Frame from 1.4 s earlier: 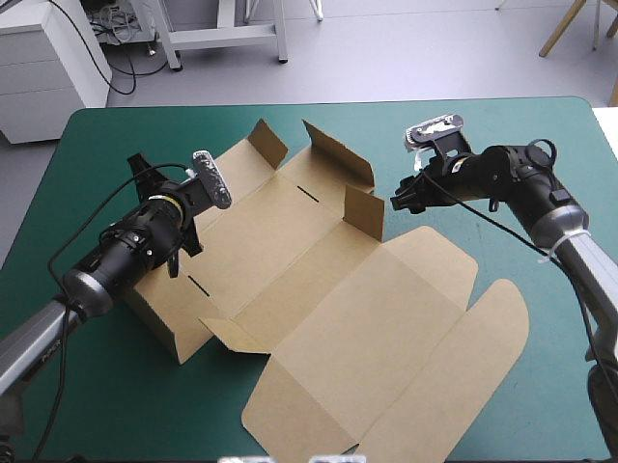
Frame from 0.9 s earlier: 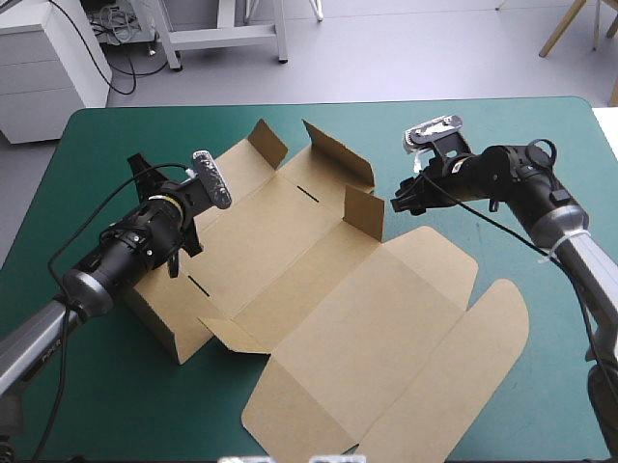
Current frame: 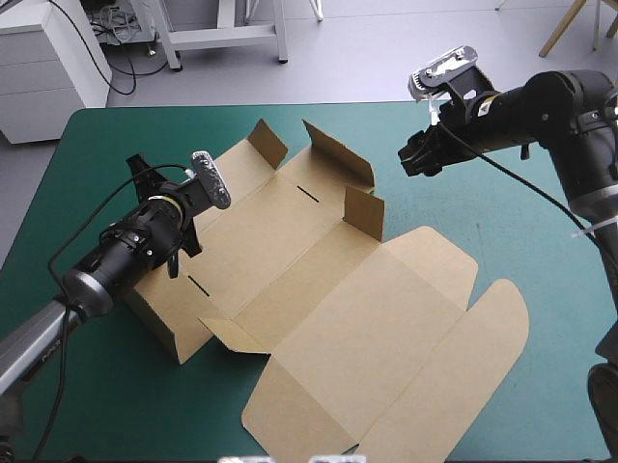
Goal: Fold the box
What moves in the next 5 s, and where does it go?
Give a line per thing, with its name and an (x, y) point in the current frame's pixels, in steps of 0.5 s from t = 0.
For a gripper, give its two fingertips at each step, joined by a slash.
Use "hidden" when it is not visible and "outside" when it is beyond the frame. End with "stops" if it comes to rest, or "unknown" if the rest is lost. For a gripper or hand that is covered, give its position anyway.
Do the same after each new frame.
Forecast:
brown cardboard box: (328, 301) (328, 301) (328, 301) (328, 301) (328, 301) (328, 294) (320, 299) (312, 308) stops
left gripper: (160, 187)/(188, 234) (160, 188)/(189, 234) (160, 189)/(190, 233) (159, 189)/(192, 232) (158, 191)/(194, 231) (156, 196)/(185, 221) (133, 213)/(154, 228) (105, 229)/(120, 243) (101, 228)/(115, 242) (100, 228)/(114, 241) (114, 229)/(128, 242)
right gripper: (411, 145)/(429, 172) (391, 167)/(404, 191) (370, 189)/(379, 211) (355, 208)/(359, 225) (356, 215)/(358, 223) (356, 202)/(357, 208) (338, 199)/(339, 205) (319, 193)/(319, 208) (353, 168)/(354, 187) (424, 142)/(427, 153) (474, 161)/(477, 172)

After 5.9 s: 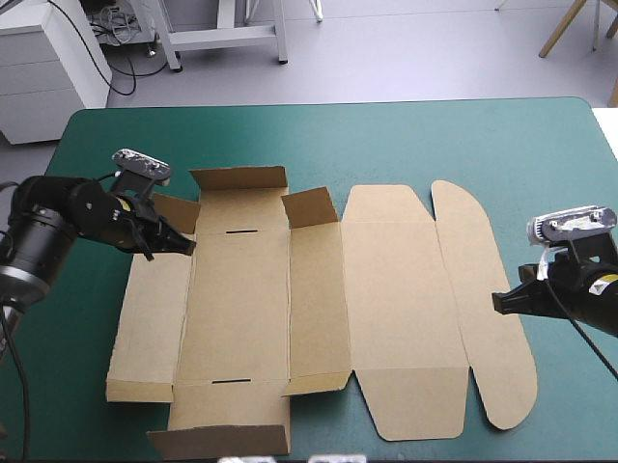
left gripper: (166, 231)/(178, 243) (119, 229)/(130, 243) (72, 227)/(82, 244) (25, 225)/(34, 244) (65, 254)/(55, 274) (104, 283)/(76, 303) (144, 312)/(98, 333) (143, 311)/(110, 326) (142, 310)/(123, 319) (141, 308)/(135, 312) (109, 254)/(107, 259)
right gripper: (522, 274)/(519, 302) (525, 271)/(521, 301) (528, 268)/(523, 300) (531, 264)/(525, 299) (528, 265)/(523, 300) (525, 266)/(520, 300) stops

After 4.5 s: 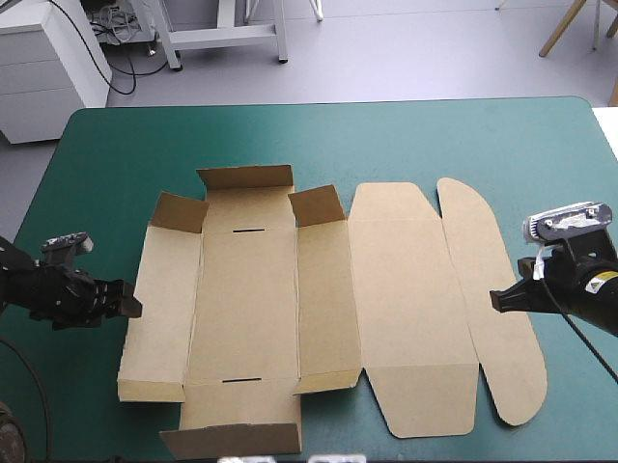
left gripper: (141, 309)/(135, 313) (109, 254)/(107, 259) (111, 272)/(111, 285) (115, 291)/(114, 311) (157, 328)/(114, 344) (167, 325)/(127, 344) (178, 323)/(140, 343) (178, 316)/(149, 332) (172, 307)/(156, 317) (173, 281)/(169, 287) (200, 199)/(205, 208)
right gripper: (521, 266)/(518, 301) (521, 266)/(518, 301) (521, 266)/(518, 301) (521, 266)/(518, 301) (521, 266)/(518, 301) (521, 266)/(518, 301) (521, 266)/(518, 301) (521, 266)/(518, 301) (521, 266)/(518, 301) (523, 265)/(518, 301) (533, 258)/(518, 302)

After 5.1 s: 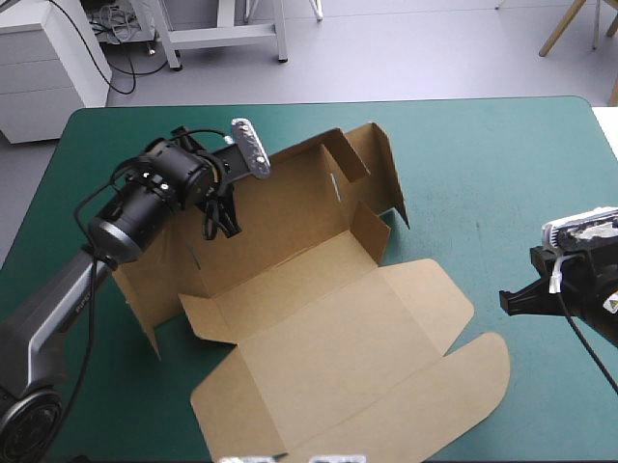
brown cardboard box: (315, 305) (321, 313) (326, 321) (326, 314) stops
left gripper: (205, 185)/(210, 195) (230, 190)/(233, 201) (255, 195)/(255, 206) (259, 187)/(259, 199) stops
right gripper: (534, 257)/(518, 302) (531, 255)/(514, 300) (527, 253)/(510, 299) (527, 231)/(511, 281) (517, 136)/(519, 177) (487, 91)/(491, 125) (450, 102)/(454, 128) (435, 131)/(435, 154) (437, 162)/(435, 182) (434, 200)/(440, 222) (421, 235)/(438, 252)

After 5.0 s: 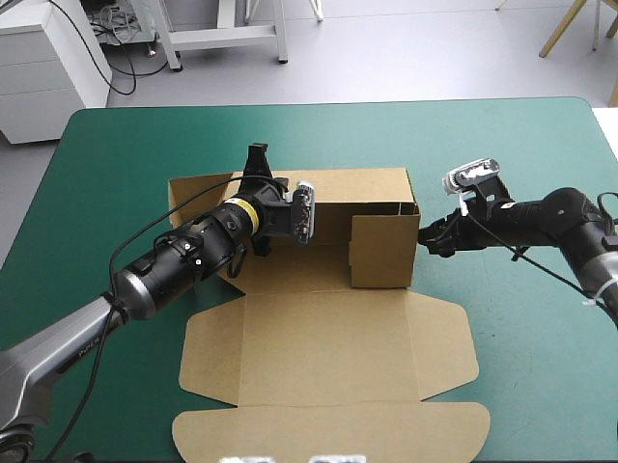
brown cardboard box: (322, 315) (323, 315) (322, 315) (324, 314) (332, 327) (336, 333) (336, 333) (340, 331) (347, 329) (359, 322) (366, 316)
left gripper: (257, 187)/(257, 199) (257, 187)/(257, 199) (259, 187)/(259, 199) (279, 185)/(277, 215) (308, 203)/(301, 257) (323, 229)/(306, 294) (308, 218)/(304, 295) (236, 185)/(240, 246) (138, 150)/(140, 178) (94, 144)/(94, 153) (92, 147)/(92, 154)
right gripper: (422, 234)/(438, 252) (411, 248)/(434, 262) (393, 233)/(418, 248) (399, 225)/(418, 236) (395, 226)/(411, 233) (394, 227)/(408, 232) (394, 227)/(408, 232) (398, 225)/(412, 231) (403, 223)/(418, 229) (425, 222)/(439, 227) (434, 210)/(447, 213)

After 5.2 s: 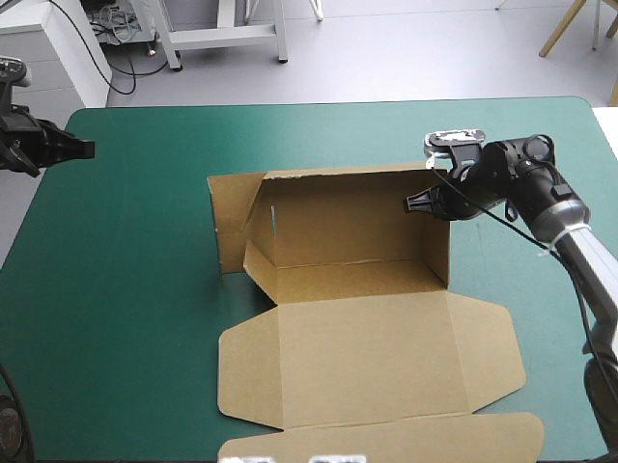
brown cardboard box: (366, 314) (362, 304) (358, 304) (357, 304) (357, 304) (357, 304) (357, 304) (358, 304) (370, 305) (403, 272) (434, 238)
left gripper: (93, 147)/(93, 153) (94, 148)/(94, 154) (95, 150)/(95, 157) (96, 150)/(96, 157) (96, 150)/(96, 157) (96, 150)/(96, 157) (97, 150)/(97, 157) (97, 150)/(97, 157) (105, 164)/(105, 172) (130, 195)/(127, 206) (152, 224)/(147, 236)
right gripper: (433, 204)/(445, 205) (420, 171)/(432, 178) (415, 133)/(425, 155) (435, 105)/(445, 140) (412, 124)/(418, 153) (394, 155)/(398, 179) (399, 201)/(439, 201) (416, 206)/(429, 203) (420, 201)/(433, 197) (481, 165)/(497, 163) (541, 131)/(560, 131)

